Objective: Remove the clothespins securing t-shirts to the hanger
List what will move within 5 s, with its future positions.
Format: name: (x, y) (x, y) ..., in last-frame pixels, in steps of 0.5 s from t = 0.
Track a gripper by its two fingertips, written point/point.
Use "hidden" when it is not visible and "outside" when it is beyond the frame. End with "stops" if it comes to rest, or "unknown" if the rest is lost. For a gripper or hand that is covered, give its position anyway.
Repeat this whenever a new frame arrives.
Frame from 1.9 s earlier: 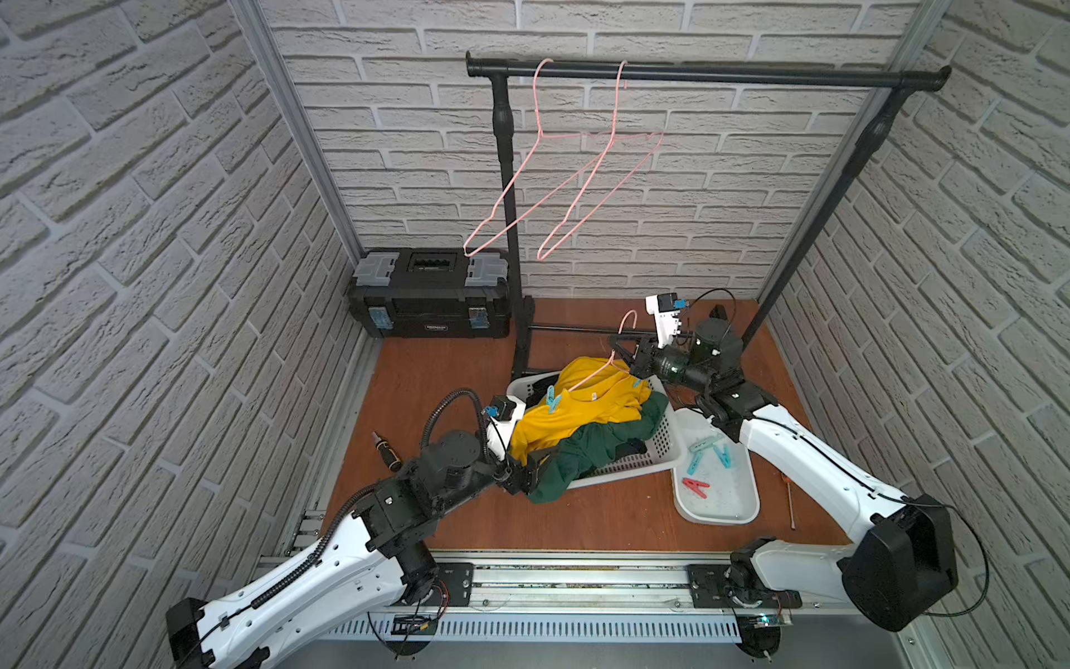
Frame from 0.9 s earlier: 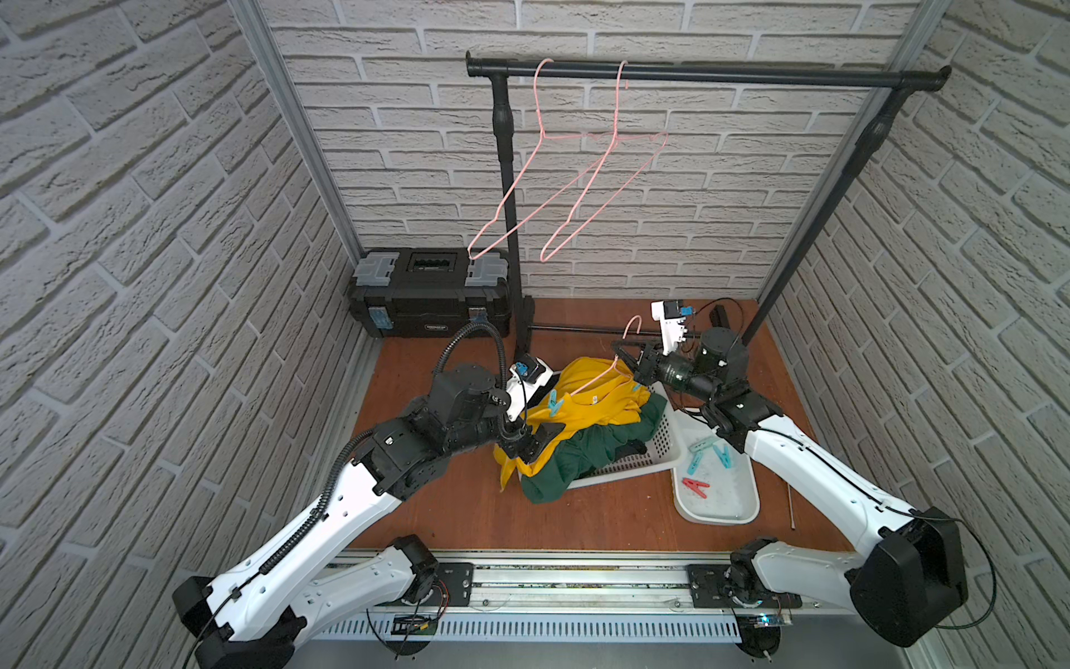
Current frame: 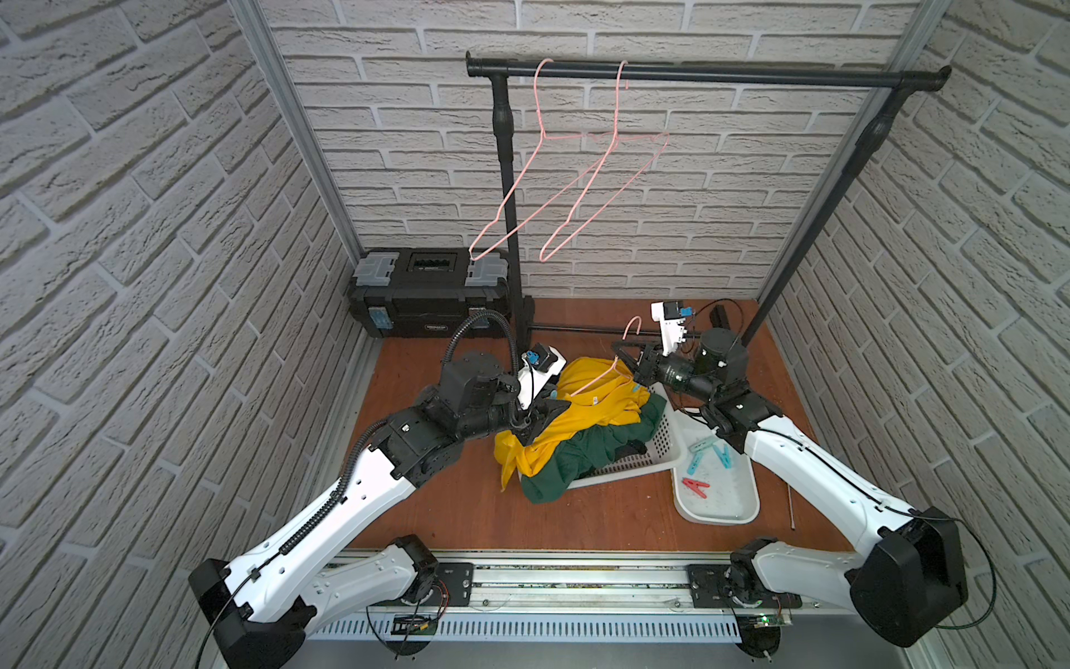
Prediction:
pink wire hanger: (605, 373) (604, 373) (588, 383) (585, 388) stops
teal clothespin: (553, 401) hidden hidden hidden hidden hidden hidden hidden (701, 468) stops
robot's left gripper: (557, 391)/(569, 405) (560, 388)/(568, 397) (549, 379)/(556, 385) (540, 375)/(547, 381) (557, 378)/(565, 385) (612, 387)/(619, 395) (688, 401)/(694, 409) (708, 412)/(717, 423) (697, 406)/(722, 433) (667, 378)/(700, 412) (590, 350)/(630, 370)
robot's right gripper: (612, 345)/(613, 345) (612, 344)/(612, 344) (589, 357)/(590, 357) (569, 375)/(576, 374) (588, 376)/(603, 373) (649, 374)/(672, 374) (717, 383)/(755, 387) (726, 387)/(774, 392) (724, 385)/(772, 389) (703, 380)/(749, 383) (682, 383)/(724, 383)

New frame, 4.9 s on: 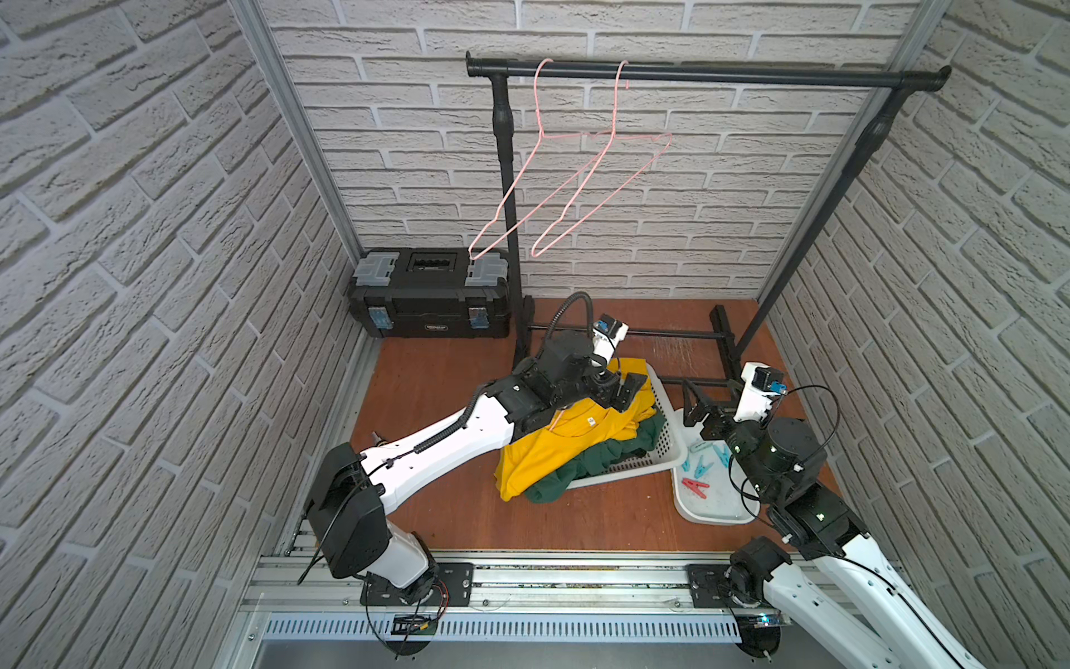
robot's left gripper: (607, 356)/(645, 379) (525, 355)/(568, 359) (542, 370)/(574, 368) (564, 370)/(573, 369) (577, 364)/(578, 363) (582, 355)/(583, 356) (594, 385)/(595, 387) (592, 413)/(593, 416) stops
robot's right gripper: (685, 382)/(728, 383) (665, 387)/(704, 385) (654, 392)/(690, 388) (652, 393)/(689, 388) (651, 392)/(687, 387) (647, 384)/(682, 379) (630, 382)/(662, 383) (633, 395)/(668, 407) (647, 401)/(666, 430) (645, 387)/(650, 421) (631, 386)/(632, 413)

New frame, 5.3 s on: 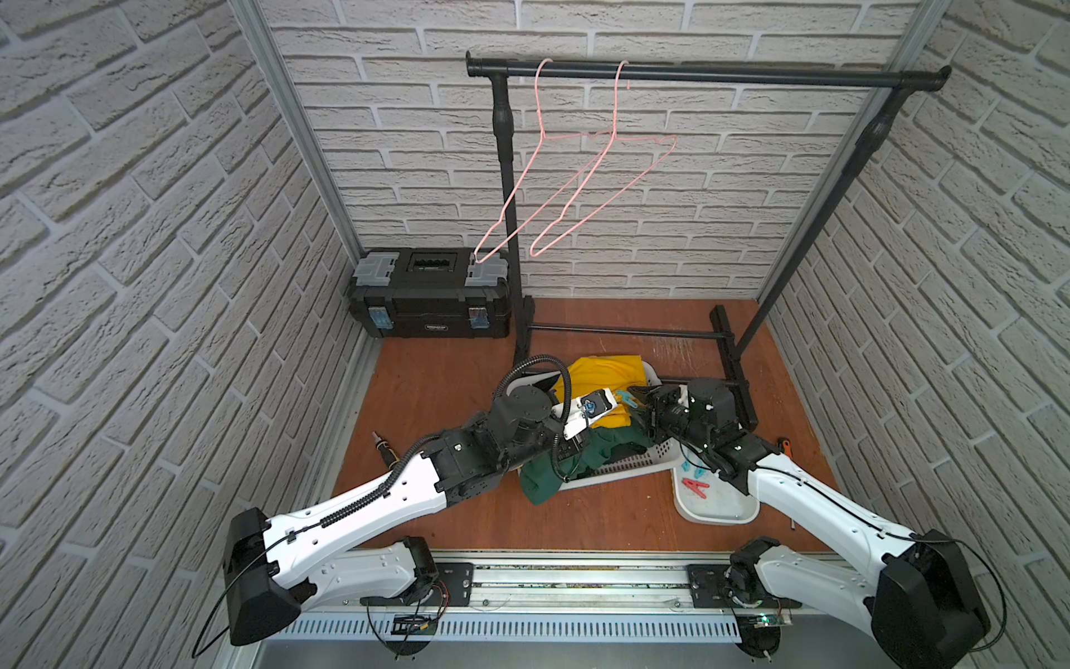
yellow t-shirt: (577, 406) (577, 406) (577, 406) (577, 406) (577, 406) (577, 406) (567, 417) (565, 419) stops
teal clothespin: (627, 398) (639, 400) (652, 402) (670, 420) (691, 448) (697, 454) stops
robot's left gripper: (595, 406)/(596, 408) (595, 406)/(596, 408) (595, 406)/(596, 408) (595, 406)/(596, 408) (595, 406)/(596, 408) (595, 406)/(596, 408) (611, 377)/(613, 379) (616, 372)/(617, 373) (617, 372)/(619, 374) (611, 375)/(612, 377) (597, 388)/(598, 390)
robot's right gripper: (628, 387)/(628, 405) (630, 391)/(629, 399) (646, 394)/(646, 399) (699, 408)/(702, 413) (704, 422)/(718, 437) (676, 407)/(694, 420) (642, 389)/(657, 395) (617, 383)/(632, 386) (606, 384)/(620, 387) (613, 371)/(617, 372) (632, 365)/(633, 365)

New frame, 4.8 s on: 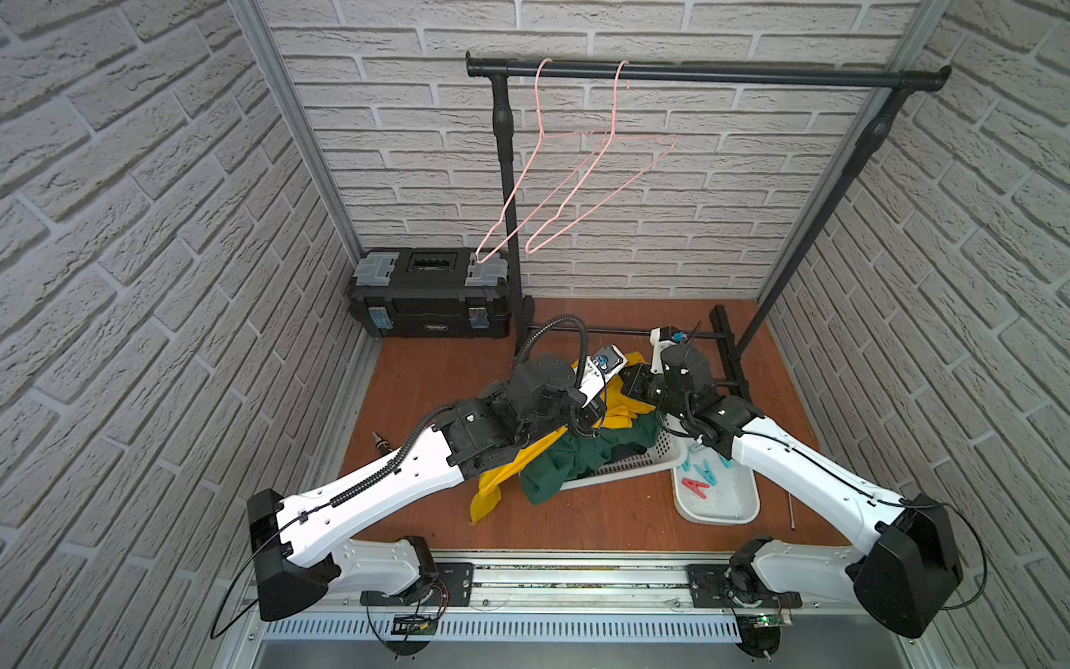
pink wire hanger: hidden (577, 418) (577, 423) (581, 420) (582, 418) (587, 401) (584, 362) (597, 339) (604, 322) (610, 313) (622, 308)
robot's left gripper: (604, 382)/(605, 383) (581, 397)/(583, 399) (586, 420)/(587, 422) (591, 429)/(592, 431) (588, 427)/(589, 429) (586, 400)/(588, 402) (597, 328)/(599, 329) (615, 298)/(617, 299) (614, 265)/(616, 266) (614, 249)/(616, 250) (630, 252)/(632, 253)
robot's right gripper: (622, 368)/(622, 368) (643, 365)/(644, 365) (632, 370)/(632, 371) (634, 357)/(634, 357) (624, 363)/(624, 363) (633, 383)/(633, 383) (652, 396)/(652, 396) (638, 400)/(649, 405) (640, 401)/(658, 408) (645, 382)/(662, 388) (631, 371)/(638, 375)

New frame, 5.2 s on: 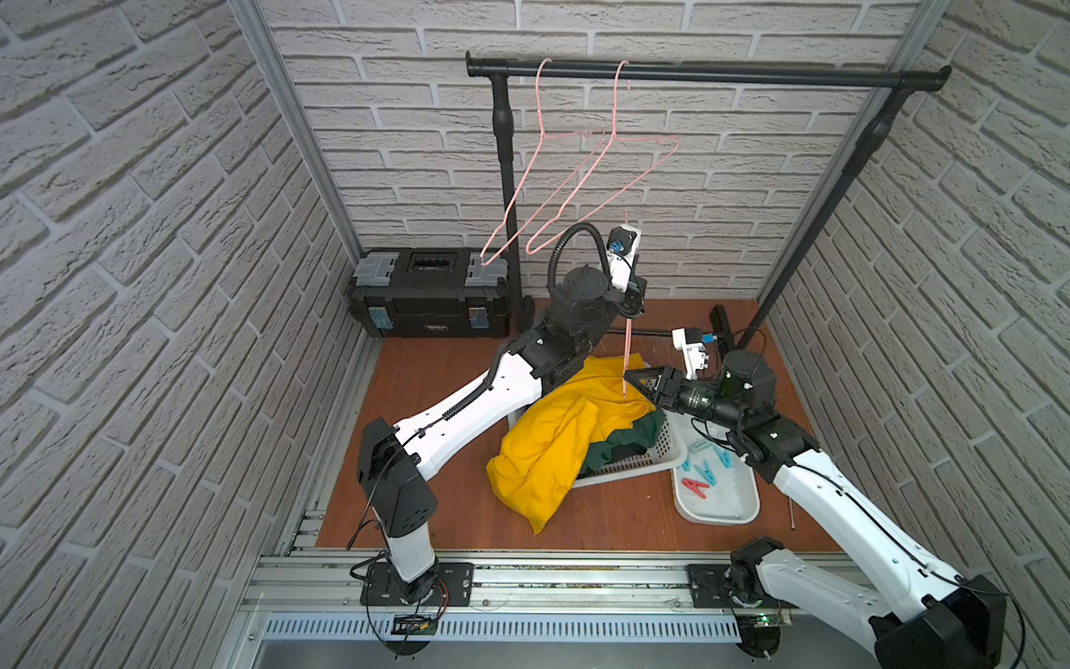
pink wire hanger: (629, 308) (638, 305) (644, 306) (663, 281) (686, 231) (695, 181) (696, 163) (684, 172) (680, 175) (696, 180) (700, 181)
yellow t-shirt: (562, 432) (562, 432) (562, 432) (562, 432) (562, 432) (562, 432) (562, 432) (564, 432) (567, 429) (576, 417) (584, 419)
robot's left gripper: (637, 257)/(639, 257) (641, 252)/(643, 253) (620, 258)/(655, 271) (577, 293)/(625, 316) (551, 380)/(590, 406) (548, 418)/(584, 446) (547, 430)/(584, 458) (547, 437)/(573, 455) (560, 432)/(562, 434) (585, 368)/(587, 369) (618, 384)/(619, 385)
robot's right gripper: (625, 375)/(631, 378) (622, 377)/(625, 379) (623, 379)/(624, 380) (638, 354)/(639, 354) (655, 305)/(655, 306) (661, 254)/(661, 254) (661, 248)/(662, 249) (664, 278)/(672, 286) (669, 328)/(682, 337) (671, 373)/(689, 385) (679, 383)/(700, 395)

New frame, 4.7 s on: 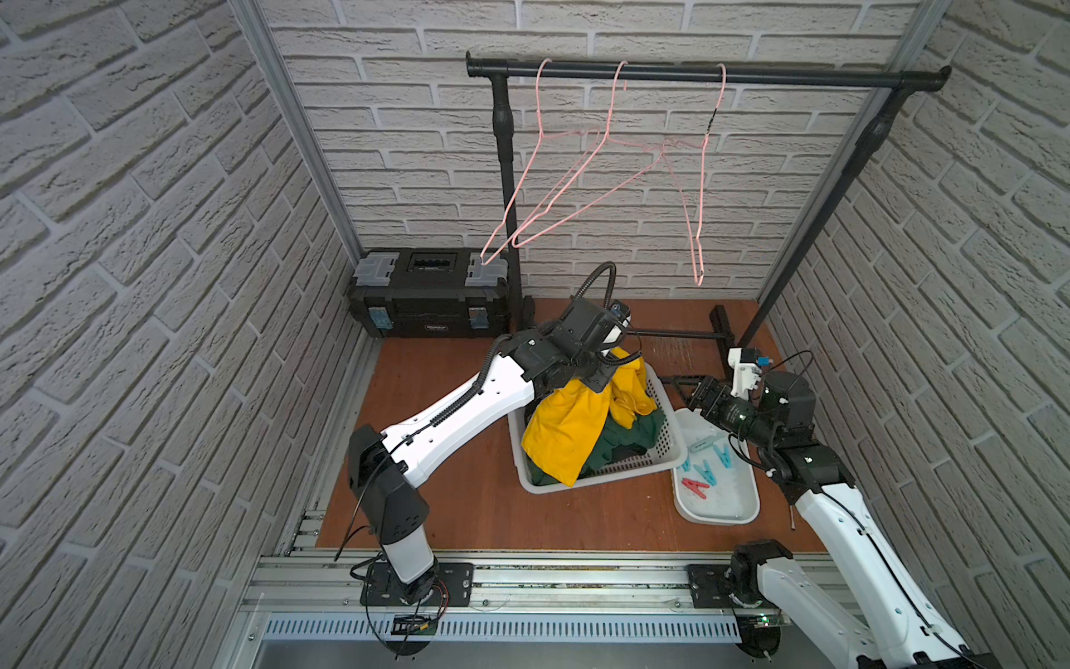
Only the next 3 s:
pink wire hanger: (702, 184) (699, 179) (695, 179) (690, 179) (686, 178) (682, 177) (677, 177)
robot's left gripper: (604, 361)/(606, 362) (613, 404)/(619, 408) (585, 393)/(619, 416) (537, 393)/(572, 416) (409, 403)/(452, 393) (390, 410)/(431, 400) (397, 390)/(438, 383)
robot's right gripper: (674, 378)/(693, 390) (681, 384)/(703, 398) (683, 387)/(709, 404) (687, 386)/(713, 404) (704, 390)/(737, 409) (722, 391)/(760, 408) (693, 384)/(731, 387)

